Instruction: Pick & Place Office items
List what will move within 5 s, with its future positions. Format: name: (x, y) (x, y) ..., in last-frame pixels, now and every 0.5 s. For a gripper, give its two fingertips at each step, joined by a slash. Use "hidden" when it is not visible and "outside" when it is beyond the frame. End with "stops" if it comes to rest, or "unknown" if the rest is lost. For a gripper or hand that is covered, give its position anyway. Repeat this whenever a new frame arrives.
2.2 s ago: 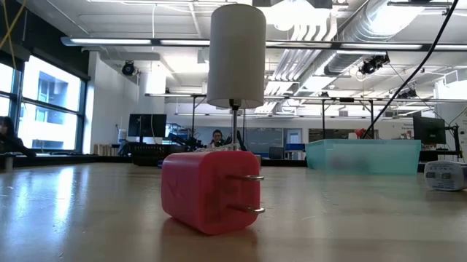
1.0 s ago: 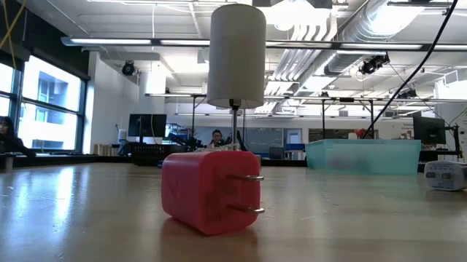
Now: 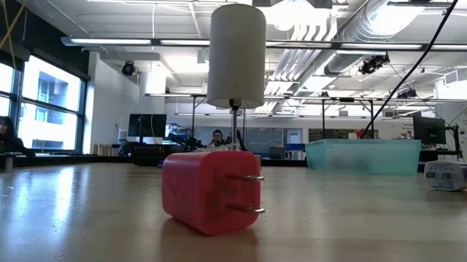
small black block: hidden (213, 28) (175, 89) (154, 112) (161, 130) (165, 139) (164, 140) (163, 144) stops
robot's left gripper: outside (229, 16)/(230, 10) (173, 99)/(176, 97) (154, 114)/(158, 114) (160, 131)/(163, 130) (165, 140)/(168, 140) (163, 140)/(166, 140) (162, 140)/(166, 140) (160, 138)/(169, 139) (156, 134)/(164, 134) (151, 86)/(157, 81)
robot's right gripper: outside outside outside outside (239, 29)/(246, 33) (241, 31)/(247, 36) (243, 33)/(247, 38) (246, 41)/(249, 44) (245, 40)/(249, 44) (245, 40)/(249, 44) (239, 27)/(242, 36)

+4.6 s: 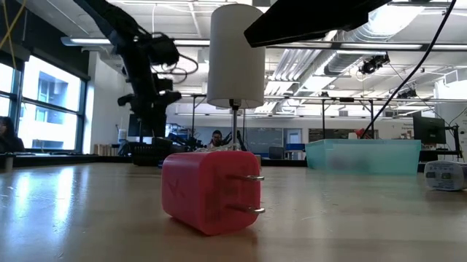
robot's left gripper: (154, 127)/(162, 128) (143, 74)/(147, 68) (100, 31)/(94, 13) (97, 45)/(82, 17) (47, 43)/outside outside outside outside outside outside outside
robot's right gripper: (245, 40)/(248, 44) (236, 19)/(240, 30) outside/(235, 18) (235, 7)/(241, 28) (237, 31)/(243, 45) outside/(226, 13) outside outside outside outside outside

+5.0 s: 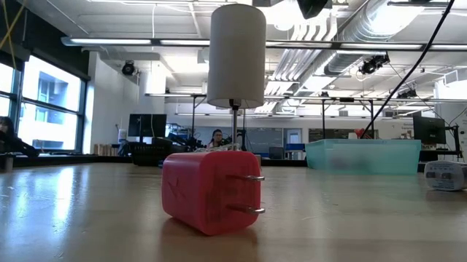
robot's left gripper: outside outside outside outside outside outside outside outside outside (158, 2)/outside outside

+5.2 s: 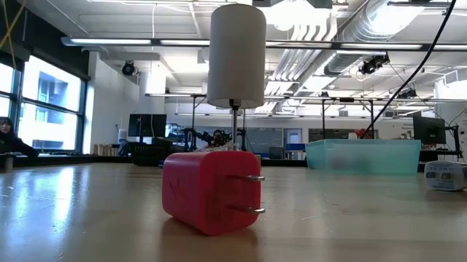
dark blue box: hidden hidden hidden hidden (301, 41) (381, 90) (375, 116) (369, 141) (365, 151) (363, 159) (363, 159)
robot's left gripper: outside outside outside outside outside (183, 42)/(183, 19) (164, 65)/(159, 42) (157, 59)/(148, 33) (157, 59)/(148, 33) (152, 69)/(143, 46) (152, 69)/(142, 46)
robot's right gripper: outside outside outside outside (296, 51)/(301, 56) (385, 96)/(393, 95) (371, 119)/(379, 117) (369, 147)/(377, 144) (363, 155)/(374, 153) (360, 155)/(375, 150) (349, 117)/(359, 113)

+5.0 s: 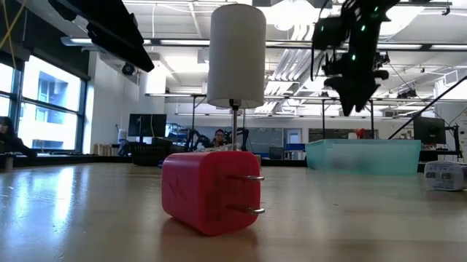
white wall charger: (446, 176) (446, 176) (446, 176) (446, 176) (446, 176) (446, 176) (446, 176) (446, 176) (445, 176) (431, 165) (386, 110)
robot's left gripper: (152, 69)/(142, 46) (149, 68)/(139, 42) (142, 60)/(128, 29) (144, 58)/(130, 26) stops
robot's right gripper: (349, 117)/(359, 113) (344, 85)/(351, 95) (412, 104)/(392, 112) (417, 168)/(389, 162) (437, 169)/(400, 163) (459, 170)/(411, 160) outside/(421, 163) outside/(431, 184) outside/(424, 184) (436, 190)/(415, 183) (357, 117)/(353, 113)

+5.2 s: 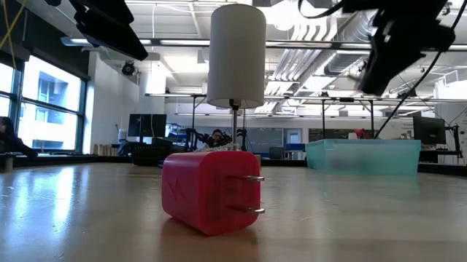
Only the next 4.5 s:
white wall charger: (368, 87) (362, 93) (357, 109) (352, 128) (345, 144) (339, 154) (334, 155) stops
robot's left gripper: (146, 57)/(132, 24) (140, 56)/(124, 23) (137, 55)/(117, 19) (137, 55)/(117, 20) (134, 84)/(114, 61) (132, 93)/(111, 75) (133, 92)/(112, 73) (133, 92)/(112, 73) (133, 92)/(112, 73) (120, 95)/(95, 66)
robot's right gripper: (366, 93)/(364, 88) (358, 75)/(361, 74) (347, 106)/(354, 106) (345, 122)/(352, 123) (337, 139)/(345, 141) (330, 149)/(337, 151) (329, 152)/(340, 154) (312, 126)/(319, 129) (310, 68)/(311, 72) (323, 30)/(321, 34)

